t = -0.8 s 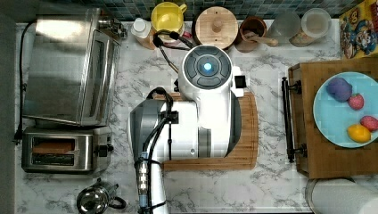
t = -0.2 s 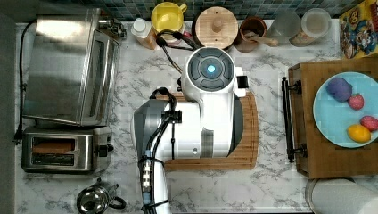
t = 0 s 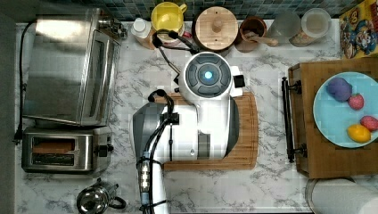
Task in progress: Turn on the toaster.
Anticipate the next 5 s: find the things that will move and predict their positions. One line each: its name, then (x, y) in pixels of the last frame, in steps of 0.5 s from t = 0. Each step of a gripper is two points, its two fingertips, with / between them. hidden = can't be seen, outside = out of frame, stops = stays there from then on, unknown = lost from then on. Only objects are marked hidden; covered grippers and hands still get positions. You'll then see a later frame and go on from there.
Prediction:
gripper: (198, 96)/(194, 93) (174, 110)/(169, 107) (141, 126)/(135, 125) (119, 140)/(114, 139) (118, 153)/(113, 153) (111, 157)/(105, 157) (105, 152)/(99, 153) (103, 154)/(97, 155) (108, 152)/(103, 151) (108, 150)/(103, 150) (109, 149)/(104, 148)

